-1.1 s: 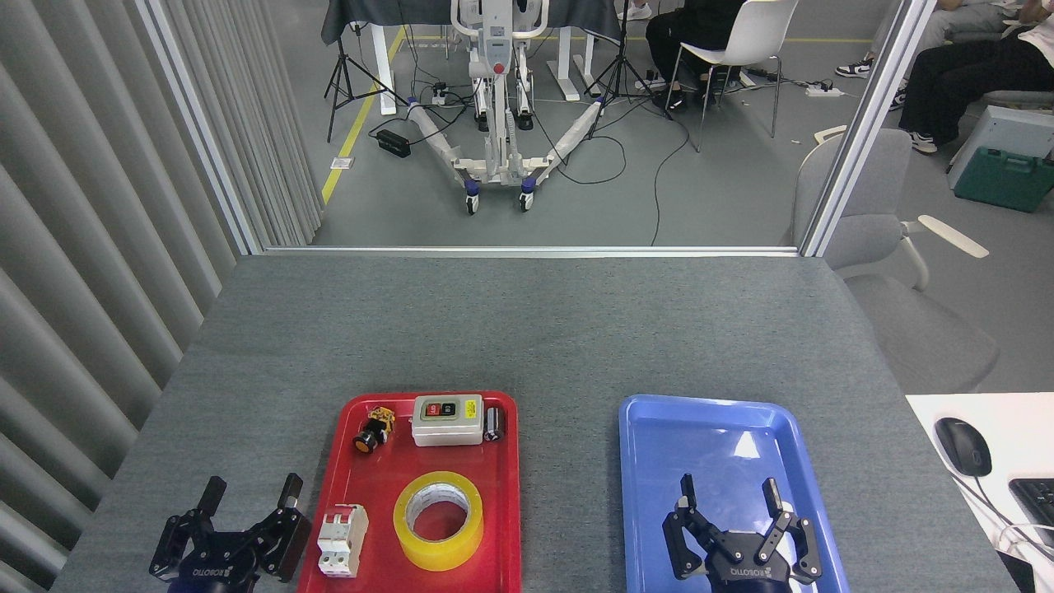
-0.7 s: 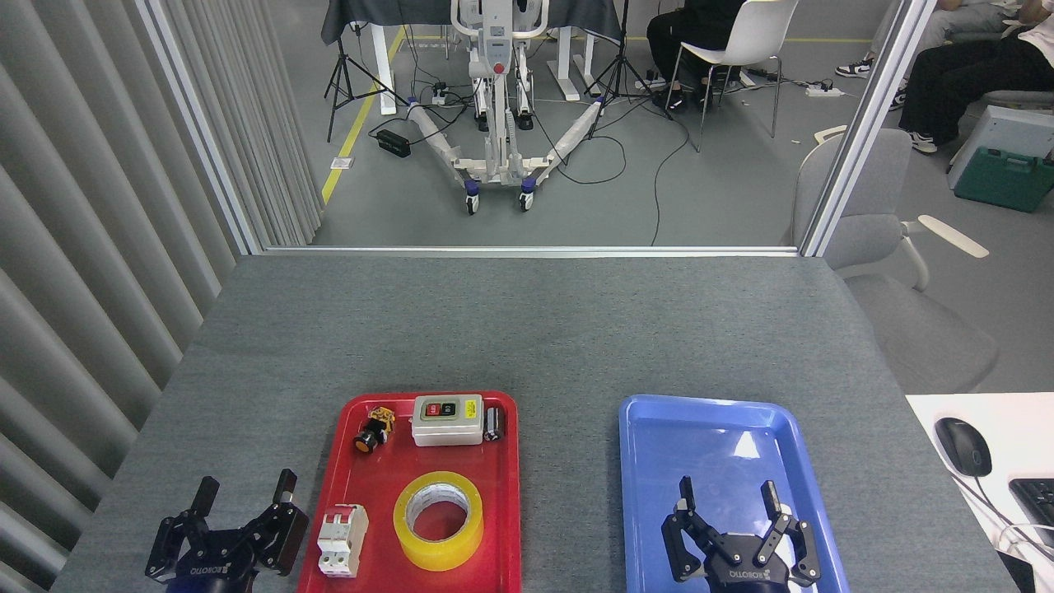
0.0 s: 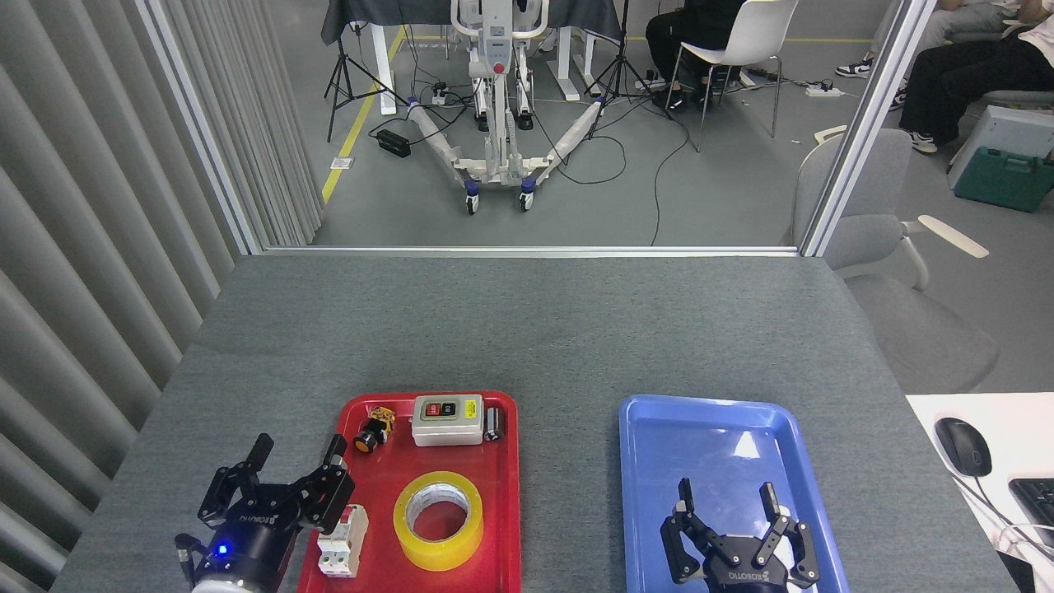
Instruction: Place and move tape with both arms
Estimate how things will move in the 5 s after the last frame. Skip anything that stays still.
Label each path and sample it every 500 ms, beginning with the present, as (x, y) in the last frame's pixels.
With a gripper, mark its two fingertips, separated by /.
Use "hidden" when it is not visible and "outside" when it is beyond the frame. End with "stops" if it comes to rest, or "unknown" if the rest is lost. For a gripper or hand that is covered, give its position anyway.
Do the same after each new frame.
yellow tape roll: (438, 521) (438, 521) (438, 521) (438, 522) (462, 515) (552, 467) (581, 469) (596, 493) (617, 513) (637, 531) (665, 541)
robot's left gripper: (268, 434)/(336, 434) (347, 443)/(406, 464) (362, 472)/(418, 496) (383, 499)/(414, 512) (430, 510)/(430, 510) (543, 452)/(543, 452) (580, 454)/(580, 454) (593, 479)/(593, 479) (617, 499)/(617, 499) (600, 499)/(624, 519) (497, 441)/(520, 443)
robot's right gripper: (763, 482)/(687, 479) (761, 483)/(686, 480) (760, 484)/(685, 481) (760, 485)/(685, 482) (762, 489)/(687, 486) (749, 486)/(674, 488) (707, 512)/(648, 562) (670, 518)/(614, 574) (626, 527)/(583, 574) (605, 544)/(596, 553) (608, 546)/(602, 552)

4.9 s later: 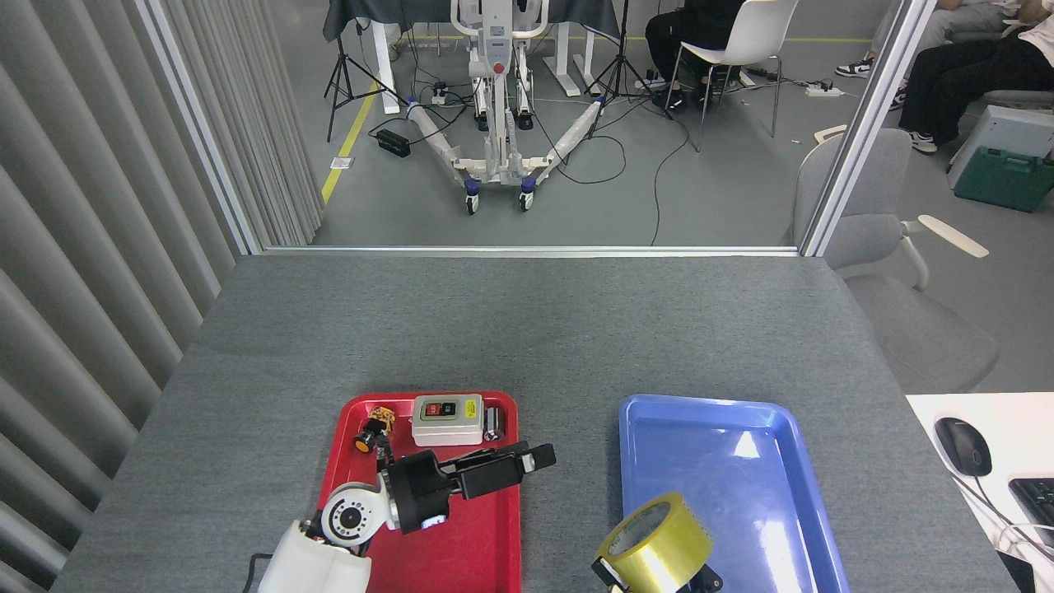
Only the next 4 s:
yellow tape roll: (655, 547) (705, 514) (754, 485) (747, 512) (737, 528) (723, 535) stops
robot's left gripper: (529, 448)/(551, 451) (374, 454)/(426, 475) (306, 466)/(375, 474) (273, 443)/(345, 446) (267, 450)/(339, 451) (283, 443)/(353, 448) (284, 440)/(355, 445) (276, 454)/(346, 455) (271, 456)/(342, 461)
robot's right gripper: (607, 545)/(601, 552) (652, 510)/(647, 514) (706, 486)/(706, 486) (708, 527)/(702, 530) (743, 522)/(681, 541) (745, 482)/(681, 493) (784, 442)/(713, 443) (786, 467)/(712, 464) (787, 474)/(713, 471)

